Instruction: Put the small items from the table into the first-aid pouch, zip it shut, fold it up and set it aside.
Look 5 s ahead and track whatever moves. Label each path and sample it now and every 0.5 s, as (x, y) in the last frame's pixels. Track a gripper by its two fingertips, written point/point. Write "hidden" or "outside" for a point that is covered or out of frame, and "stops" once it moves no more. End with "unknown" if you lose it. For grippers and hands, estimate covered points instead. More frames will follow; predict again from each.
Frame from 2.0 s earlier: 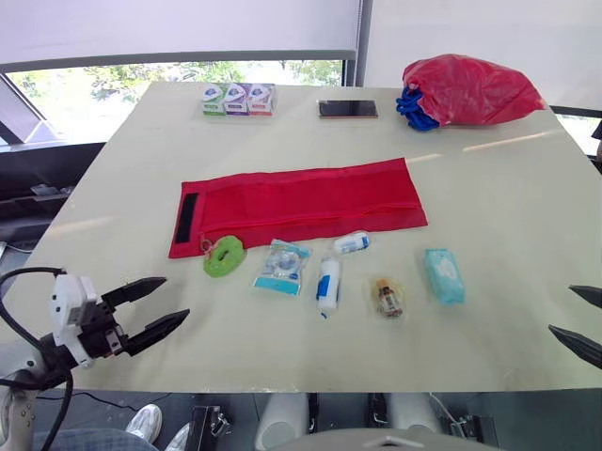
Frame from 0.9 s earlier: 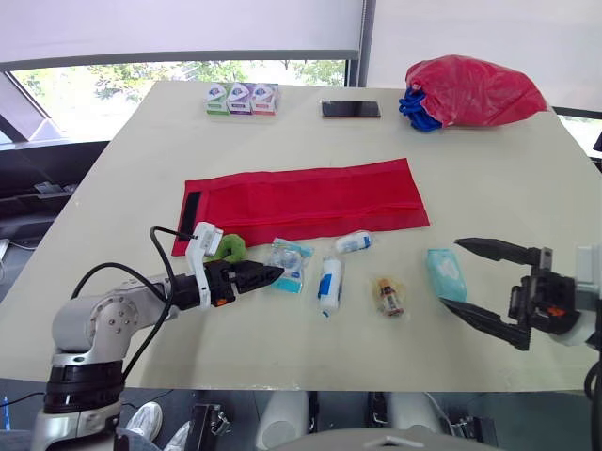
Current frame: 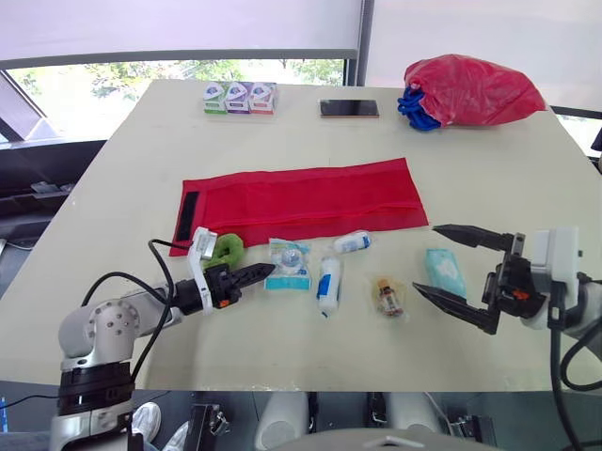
red first-aid pouch with green zipper pull: (299, 205) (299, 205) (299, 205) (299, 205) (299, 205) (299, 205) (299, 205) (299, 205) (299, 205) (301, 203) (312, 200)
clear and blue plastic packet: (289, 264) (302, 236) (351, 225) (360, 221) (369, 217) (374, 213) (374, 211) (387, 215) (403, 219) (401, 219) (397, 219)
left gripper: (274, 266)/(276, 267) (288, 235)/(290, 237) (336, 223)/(338, 225) (341, 222)/(343, 224) (346, 221)/(348, 223) (350, 220)/(352, 222) (347, 221)/(348, 224) (292, 210)/(305, 220) (216, 197)/(243, 217) (212, 210)/(229, 223) (231, 212)/(236, 215)
right gripper: (432, 228)/(412, 283) (418, 207)/(391, 249) (370, 216)/(373, 225) (370, 214)/(373, 222) (371, 213)/(374, 218) (374, 214)/(376, 218) (378, 219)/(380, 222) (390, 223)/(392, 227) (406, 228)/(408, 232) (404, 227)/(406, 231) (401, 228)/(403, 232)

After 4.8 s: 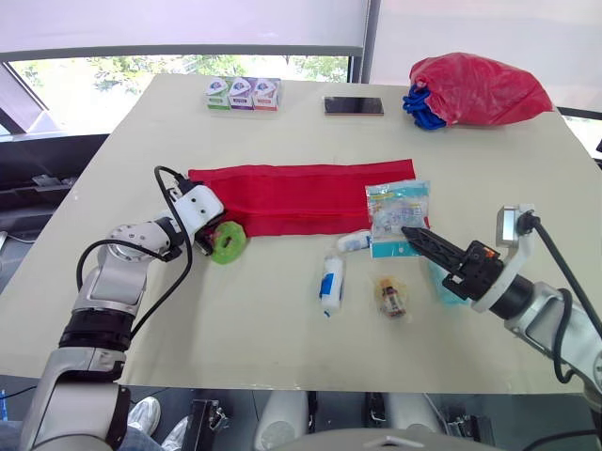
red first-aid pouch with green zipper pull: (305, 200) (332, 199) (385, 200) (396, 202) stops
clear and blue plastic packet: (398, 219) (393, 221) (372, 224) (355, 229) (344, 237) (332, 230) (329, 212) (331, 208) (329, 213) stops
short white bandage roll: (355, 241) (355, 242) (356, 243) hidden hidden hidden (356, 250) (356, 251) (360, 255) stops
long white bandage roll with blue label: (328, 286) (330, 285) (336, 285) (338, 289) (336, 290) (335, 291) (335, 291) stops
left gripper: (221, 212)/(226, 216) (256, 211)/(261, 214) (319, 210)/(324, 214) (327, 211)/(332, 215) (331, 213)/(335, 217) (333, 215)/(337, 219) (334, 213)/(337, 217) (339, 213)/(342, 216) (340, 215)/(343, 218) (340, 221)/(343, 225) (342, 221)/(345, 224)
right gripper: (402, 227)/(404, 231) (396, 229)/(398, 233) (375, 232)/(377, 236) (357, 235)/(359, 238) (346, 241)/(348, 245) (335, 231)/(337, 234) (333, 216)/(335, 220) (336, 214)/(338, 217) (341, 217)/(343, 222) (352, 227)/(356, 236) (341, 228)/(342, 231)

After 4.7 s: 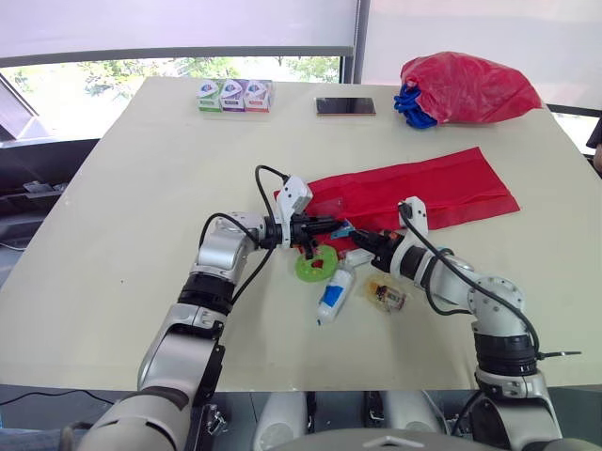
red first-aid pouch with green zipper pull: (397, 199) (397, 198) (390, 192) (394, 199) (380, 198) (353, 204) (342, 209) stops
clear and blue plastic packet: (332, 218) (329, 216) (325, 198) (324, 212) (309, 201) (276, 201) (259, 204) stops
short white bandage roll: (361, 256) (359, 256) (352, 247) (356, 256) (360, 256) (361, 255) stops
left gripper: (341, 221)/(344, 224) (342, 221)/(345, 224) (339, 213)/(341, 217) (336, 220)/(340, 224) (318, 207)/(322, 210) (281, 210)/(284, 214) (266, 208)/(273, 231) (282, 203)/(290, 231) (303, 206)/(309, 222) (325, 209)/(328, 212) (326, 213)/(330, 216)
right gripper: (349, 232)/(351, 236) (335, 225)/(337, 228) (336, 211)/(338, 215) (341, 225)/(342, 229) (393, 224)/(395, 230) (476, 228)/(458, 249) (522, 237)/(491, 272) (520, 235)/(489, 275) (510, 227)/(477, 269) (499, 218)/(466, 263) (454, 229)/(429, 275)

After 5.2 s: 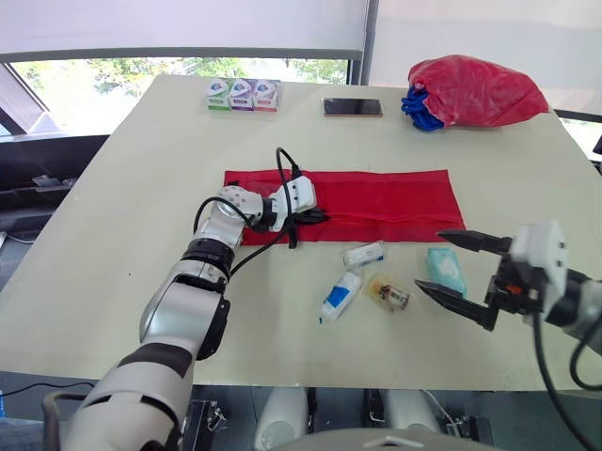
red first-aid pouch with green zipper pull: (342, 207) (344, 207) (346, 207) (355, 210) (365, 212) (373, 214) (377, 215) stops
short white bandage roll: (365, 255) (365, 255) (364, 253) (367, 244) (370, 233) (369, 225) (362, 221) (364, 215) (368, 209) stops
left gripper: (326, 215)/(330, 218) (329, 215)/(333, 219) (331, 216)/(335, 219) (341, 215)/(345, 218) (354, 214)/(357, 217) (362, 214)/(366, 217) (364, 216)/(368, 219) (364, 218)/(368, 222) stops
right gripper: (435, 234)/(414, 280) (396, 219)/(382, 260) (381, 238)/(376, 260) (378, 240)/(375, 253) (379, 236)/(376, 243) (374, 232)/(372, 236) (362, 227)/(360, 232) (359, 228)/(357, 233) (358, 231)/(357, 235) (361, 230)/(359, 234) (364, 228)/(361, 233)

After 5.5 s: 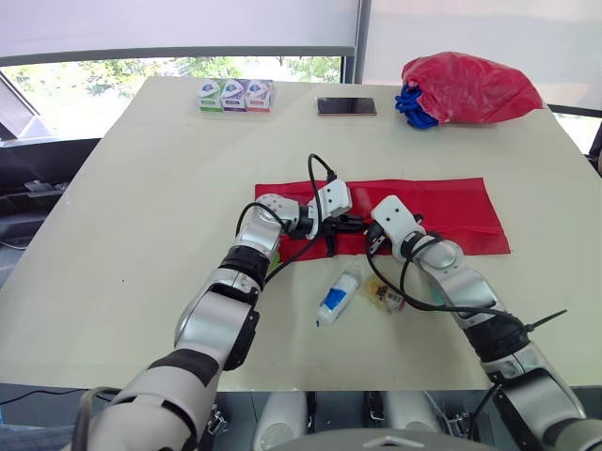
red first-aid pouch with green zipper pull: (378, 218) (379, 219) (375, 219) (371, 219) stops
short white bandage roll: (364, 204) (363, 203) (358, 203) (354, 203) stops
long white bandage roll with blue label: (340, 296) (340, 296) (340, 296) (340, 296) (340, 296) (340, 296) (333, 293) (349, 268) (382, 239) (378, 243) (377, 244)
left gripper: (366, 223)/(370, 226) (364, 223)/(368, 226) (357, 223)/(361, 225) (351, 225)/(355, 227) (349, 225)/(353, 228) stops
right gripper: (367, 226)/(364, 231) (382, 229)/(381, 234) (496, 239)/(483, 273) (532, 226)/(530, 291) (453, 240)/(455, 296) (373, 253)/(380, 301) (344, 264)/(349, 290) (371, 258)/(371, 264) (409, 239)/(402, 251) (408, 233)/(395, 262) (398, 233)/(390, 259)

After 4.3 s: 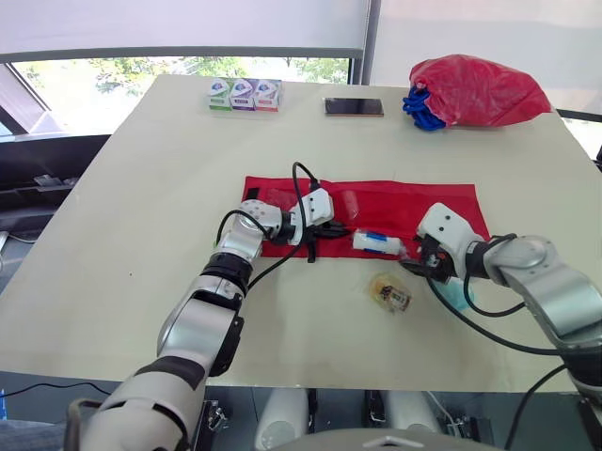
long white bandage roll with blue label: (378, 243) (378, 243) (375, 244) (376, 236) (376, 227) (379, 228) (382, 230) (378, 228) (369, 225) (366, 220) (366, 215)
left gripper: (347, 228)/(351, 232) (347, 228)/(351, 232) (348, 228)/(352, 231) (349, 227)/(353, 230) (350, 225)/(353, 228) (353, 224)/(357, 227) (358, 224)/(361, 228) (359, 225)/(363, 229) (363, 226)/(367, 230) (362, 228)/(366, 232) (359, 230)/(363, 234)
right gripper: (414, 238)/(398, 262) (400, 226)/(390, 262) (396, 242)/(390, 254) (391, 237)/(386, 246) (385, 232)/(382, 238) (386, 238)/(383, 242) (388, 240)/(384, 244) (382, 239)/(379, 242) (375, 238)/(371, 242) (371, 234)/(367, 238) (368, 230)/(364, 234)

